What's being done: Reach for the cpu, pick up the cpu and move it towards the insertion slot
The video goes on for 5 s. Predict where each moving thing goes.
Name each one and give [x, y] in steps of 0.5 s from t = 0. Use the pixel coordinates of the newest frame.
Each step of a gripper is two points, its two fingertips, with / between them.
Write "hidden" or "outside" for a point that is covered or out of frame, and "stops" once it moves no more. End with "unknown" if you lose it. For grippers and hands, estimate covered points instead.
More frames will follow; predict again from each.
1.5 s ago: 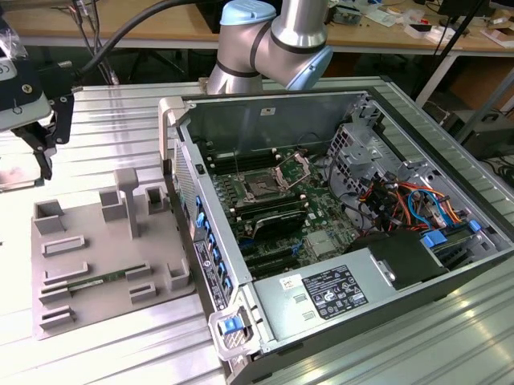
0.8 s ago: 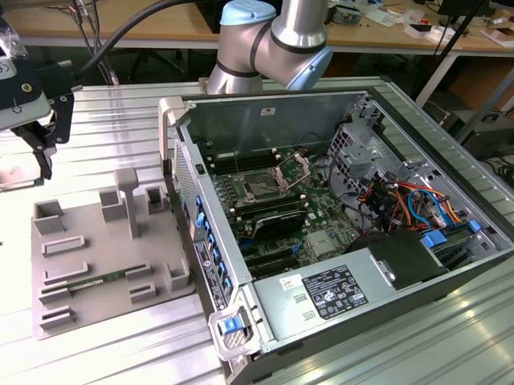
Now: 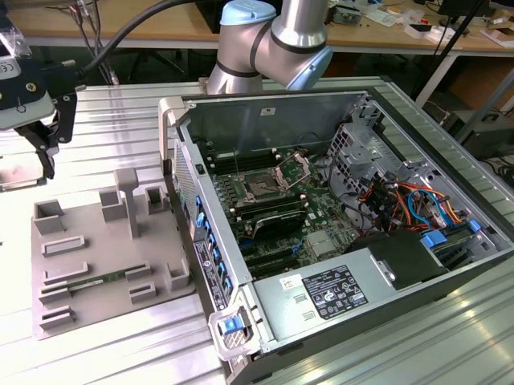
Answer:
square silver CPU: [18, 172] [28, 170] [38, 169] [47, 168] [57, 167] [84, 164] [101, 162] [105, 161] [110, 161] [116, 160] [120, 159]
gripper: [46, 169]/outside [57, 168]/[7, 176] [65, 167]/[16, 175] [73, 166]/[25, 173] [83, 164]/[36, 172] [115, 161]/[71, 168] [124, 160]/[81, 167] [127, 159]/[85, 166] [132, 159]/[90, 166] [136, 158]/[95, 165] [140, 158]/[99, 165]

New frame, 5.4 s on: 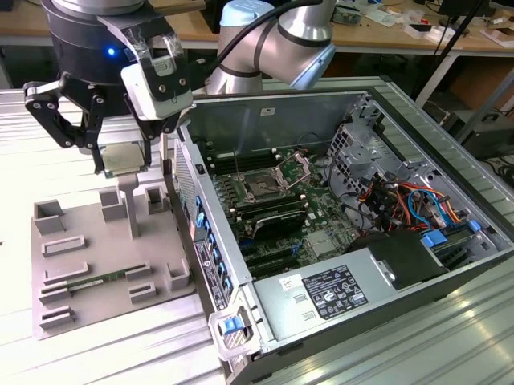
square silver CPU: [123, 159] [127, 159] [130, 159] [134, 158] [137, 158] [141, 157] [145, 157] [150, 156] [154, 156] [159, 155] [161, 155]
gripper: [143, 157]/[102, 164] [147, 157]/[107, 164] [151, 157]/[111, 163] [154, 156]/[114, 163] [158, 156]/[118, 163] [161, 156]/[122, 162] [164, 155]/[125, 162] [169, 155]/[131, 161] [174, 154]/[136, 160] [177, 154]/[140, 160] [180, 153]/[143, 160]

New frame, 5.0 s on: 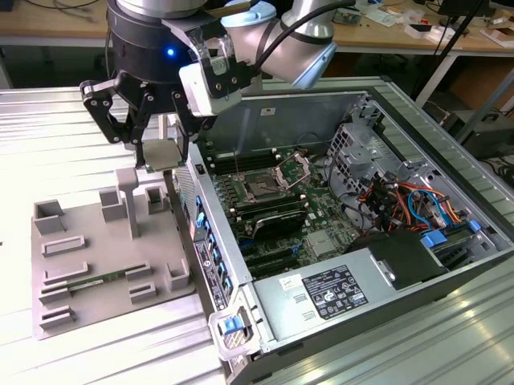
square silver CPU: [161, 155] [164, 155] [169, 155] [175, 154] [180, 153] [185, 153] [189, 152] [193, 152] [196, 152] [199, 151] [203, 151]
gripper: [180, 153]/[143, 160] [183, 153]/[145, 159] [185, 153]/[148, 159] [191, 152]/[154, 159] [197, 152]/[162, 158] [201, 151]/[166, 157] [205, 151]/[170, 157] [208, 151]/[173, 157] [210, 151]/[176, 157] [214, 150]/[180, 156] [219, 150]/[185, 156]

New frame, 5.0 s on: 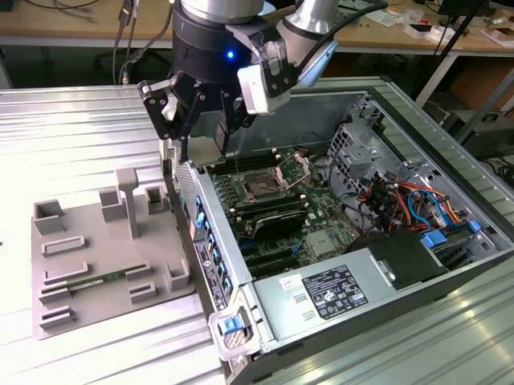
square silver CPU: [203, 151] [209, 151] [214, 151] [218, 150] [224, 151] [230, 152] [235, 152] [239, 152] [242, 153] [245, 153] [247, 154]
gripper: [219, 150]/[185, 156] [224, 150]/[191, 156] [228, 150]/[195, 156] [233, 150]/[200, 156] [239, 150]/[208, 156] [244, 150]/[213, 156] [248, 151]/[218, 156] [252, 151]/[222, 157] [255, 152]/[225, 157] [257, 152]/[228, 158] [259, 152]/[230, 158]

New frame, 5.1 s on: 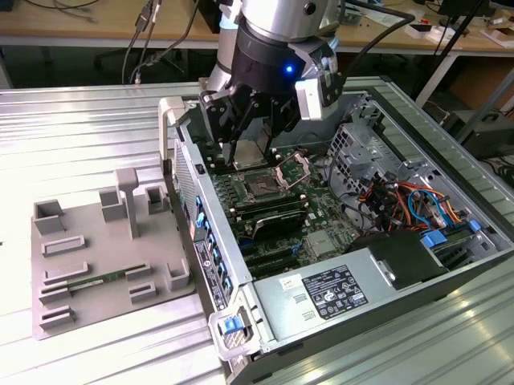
square silver CPU: [247, 154] [250, 154] [252, 155] [254, 155] [256, 155] [259, 155] [261, 155] [262, 155] [264, 155] stops
gripper: [259, 153]/[230, 158] [261, 153]/[233, 158] [263, 153]/[234, 158] [265, 153]/[237, 159] [267, 153]/[239, 159] [270, 153]/[241, 159] [272, 154]/[244, 159] [274, 154]/[246, 159] stops

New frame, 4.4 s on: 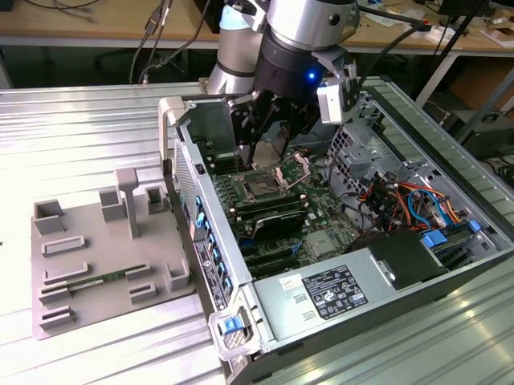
square silver CPU: [265, 155] [267, 155] [269, 155] [271, 156] [273, 156] [276, 156] [279, 156] [281, 156] [283, 156] stops
gripper: [276, 154]/[248, 159] [277, 154]/[249, 160] [278, 155]/[251, 160] [281, 155]/[255, 160] [284, 155]/[258, 160] [287, 155]/[260, 160] [289, 155]/[263, 160] [291, 155]/[265, 160] [292, 155]/[267, 160] stops

